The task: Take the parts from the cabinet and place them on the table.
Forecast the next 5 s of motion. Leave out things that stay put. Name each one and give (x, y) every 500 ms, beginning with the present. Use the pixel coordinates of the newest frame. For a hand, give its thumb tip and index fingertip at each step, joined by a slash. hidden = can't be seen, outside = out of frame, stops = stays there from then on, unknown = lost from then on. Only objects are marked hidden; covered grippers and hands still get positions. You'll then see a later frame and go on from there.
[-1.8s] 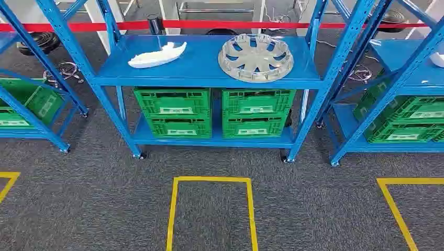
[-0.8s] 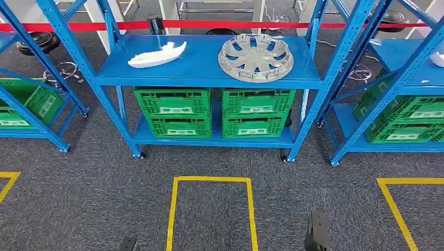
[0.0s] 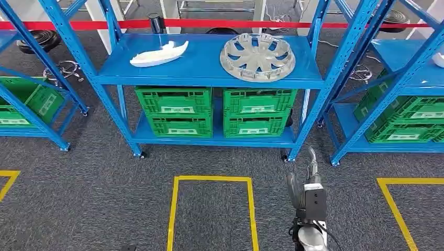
gray plastic hubcap: (257, 58) (253, 55) (250, 56) (247, 59) (245, 66) (243, 74) (245, 82) (250, 92) (255, 102) (252, 111) (255, 118)
right hand: (291, 174)/(310, 148) (309, 182)/(321, 153) (302, 178)/(311, 146) (304, 180)/(311, 142) (304, 183)/(311, 141) (304, 187)/(312, 140) (300, 188)/(309, 139) (307, 193)/(318, 144) (305, 194)/(314, 144) (304, 195)/(312, 144) (298, 194)/(312, 143)

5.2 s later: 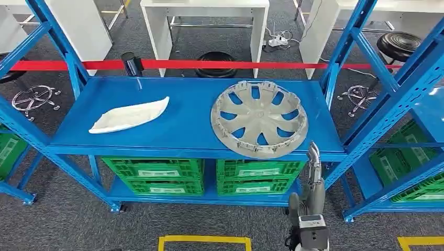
gray plastic hubcap: (259, 120) (250, 119) (259, 121) (249, 121) (258, 123) (252, 123) (250, 123) (254, 123) stops
right hand: (293, 194)/(312, 142) (271, 187)/(314, 144) (273, 186)/(320, 151) (271, 178)/(318, 142) (262, 177)/(305, 137) (269, 189)/(314, 150) (267, 195)/(308, 155) (251, 193)/(280, 150) (244, 192)/(250, 153) (250, 180)/(248, 147) (259, 171)/(255, 137)

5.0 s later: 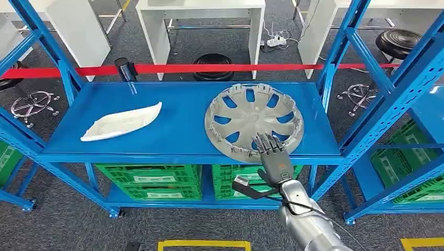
gray plastic hubcap: (254, 123) (254, 123) (252, 126) (246, 132) (219, 146) (192, 170) (179, 205) (173, 215) (173, 209) (174, 207) (179, 206)
right hand: (259, 171)/(255, 137) (265, 164)/(259, 133) (265, 160)/(259, 146) (259, 164)/(255, 146) (262, 175)/(264, 148) (268, 184)/(262, 157) (256, 202)/(247, 175) (249, 208)/(239, 182) (246, 206)/(236, 182) (244, 206)/(234, 183) (248, 207)/(240, 184)

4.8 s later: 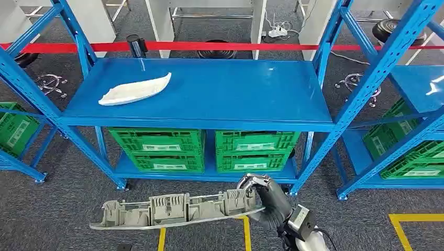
gray plastic hubcap: (178, 211) (180, 198) (187, 190) (194, 181) (194, 183) (193, 187) (192, 191) (192, 191) (195, 192) stops
right hand: (247, 211)/(238, 187) (250, 201)/(243, 178) (255, 197)/(248, 174) (260, 193)/(254, 169) (260, 193)/(254, 170) (259, 194)/(252, 171) (258, 195)/(251, 173) (258, 195)/(251, 173) (261, 198)/(254, 175) stops

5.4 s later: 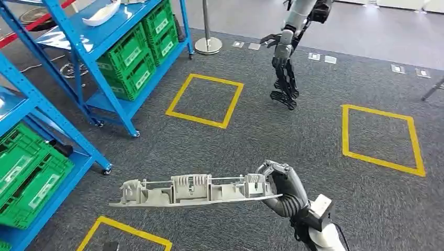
right hand: (262, 196)/(255, 173) (261, 197)/(255, 175) (261, 199)/(255, 176) (261, 200)/(254, 177) (261, 202)/(254, 179) (261, 201)/(254, 178) (261, 201)/(254, 177) (263, 201)/(256, 176) (269, 202)/(262, 177) stops

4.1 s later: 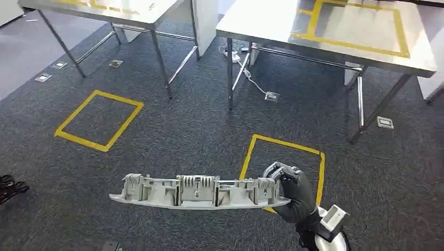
gray plastic hubcap: (200, 193) (200, 192) (201, 191) (201, 190) (201, 190) (204, 183) (215, 162) (205, 179) (194, 196) (191, 204) (190, 205)
right hand: (271, 202)/(263, 177) (271, 202)/(263, 177) (271, 202)/(263, 177) (271, 202)/(264, 177) (271, 201)/(263, 177) (273, 198)/(266, 174) (279, 189)/(277, 163) (274, 196)/(268, 169) (269, 203)/(259, 175) (268, 207)/(256, 179) (268, 207)/(256, 178)

